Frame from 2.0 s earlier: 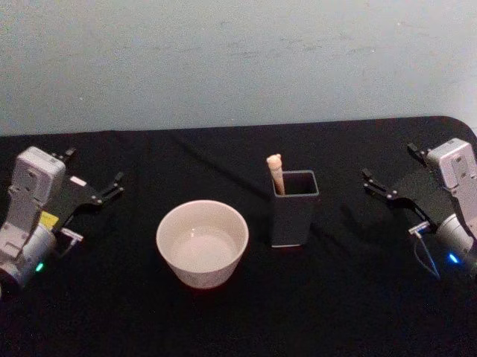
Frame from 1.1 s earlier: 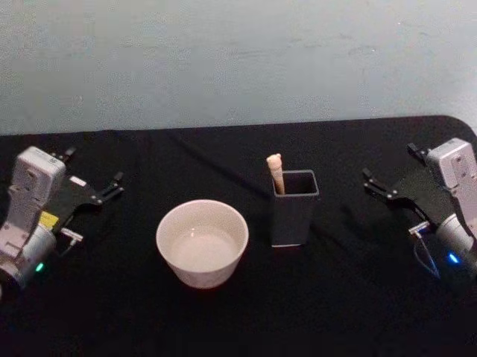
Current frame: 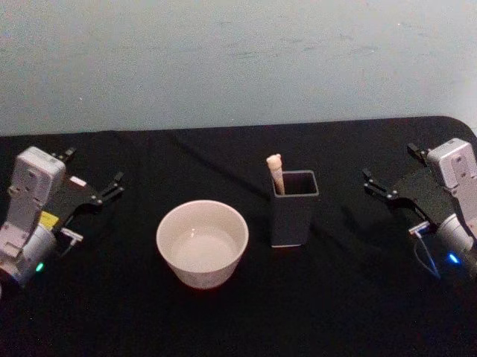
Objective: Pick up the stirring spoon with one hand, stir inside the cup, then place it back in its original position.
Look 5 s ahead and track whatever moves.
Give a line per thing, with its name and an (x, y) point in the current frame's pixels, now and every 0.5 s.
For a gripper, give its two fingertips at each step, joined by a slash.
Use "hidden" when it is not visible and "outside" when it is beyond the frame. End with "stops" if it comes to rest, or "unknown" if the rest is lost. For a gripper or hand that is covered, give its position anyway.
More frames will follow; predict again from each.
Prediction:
robot's right gripper: (369, 173)/(411, 149) (349, 149)/(391, 122) (301, 144)/(334, 112) (271, 165)/(302, 134) (265, 171)/(293, 140) (254, 174)/(281, 141) (249, 180)/(275, 147) (248, 181)/(274, 148) (252, 175)/(269, 152) (259, 168)/(265, 160) (259, 168)/(265, 160)

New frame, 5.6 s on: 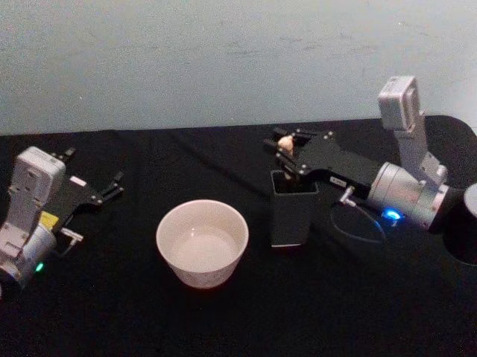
spoon with bear-shaped handle: (288, 177) (296, 147) (294, 123) (249, 140) (213, 172) (200, 191) (197, 203) (203, 208) (216, 219) (204, 214) (193, 208)
robot's right gripper: (269, 145)/(276, 137) (284, 108)/(292, 100) (286, 79)/(295, 73) (239, 95)/(248, 88) (200, 132)/(207, 124) (182, 157)/(190, 150) (179, 170)/(186, 163) (187, 167)/(194, 160) (200, 183)/(207, 175) (173, 200)/(180, 191) (175, 172)/(182, 164)

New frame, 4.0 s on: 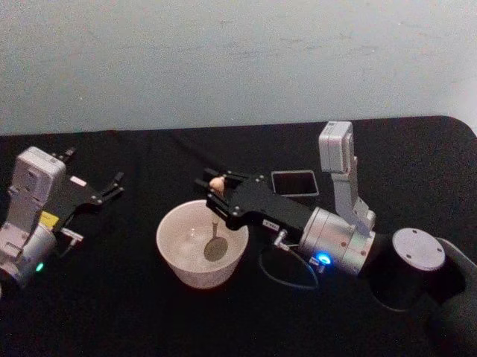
spoon with bear-shaped handle: (216, 219) (204, 214) (193, 208) (209, 205) (209, 214) (196, 229) (198, 211) (209, 205) (219, 222) (215, 217) (211, 211)
robot's right gripper: (200, 183)/(207, 175) (173, 200)/(180, 191) (175, 172)/(182, 164) (189, 169)/(196, 161) (205, 183)/(212, 175) (178, 195)/(185, 186) (179, 171)/(187, 164) (190, 169)/(198, 162) (203, 185)/(210, 177) (174, 193)/(181, 185) (180, 172)/(187, 165)

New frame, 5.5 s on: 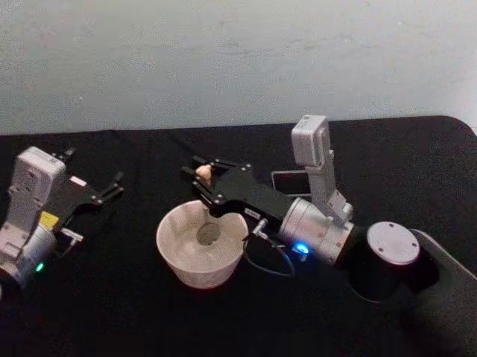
spoon with bear-shaped handle: (206, 206) (200, 222) (193, 229) (195, 209) (211, 191) (231, 156) (278, 123) (302, 132) (299, 152) (298, 173) (299, 185)
robot's right gripper: (189, 170)/(196, 163) (201, 189)/(209, 181) (169, 198)/(176, 190) (180, 169)/(188, 161) (191, 159)/(199, 152) (221, 113)/(230, 106) (272, 79)/(282, 73) (296, 88)/(307, 83) (292, 108)/(302, 104) (291, 135)/(301, 133) (294, 148)/(304, 146)

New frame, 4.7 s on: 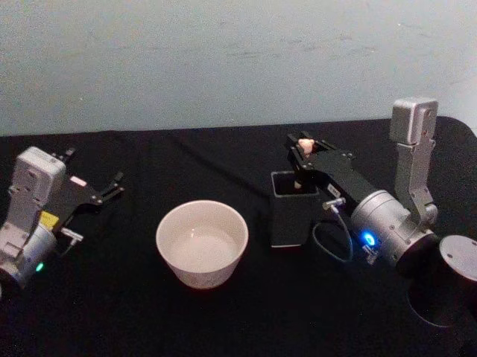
spoon with bear-shaped handle: (299, 181) (299, 188) (298, 195) (298, 195) (300, 192) stops
robot's right gripper: (292, 140)/(302, 138) (294, 152)/(304, 150) (294, 160)/(304, 158) (293, 160)/(304, 158) (282, 161)/(313, 155) (281, 144)/(325, 133) (319, 105)/(366, 91) (336, 155)/(380, 143) (329, 183)/(372, 171) stops

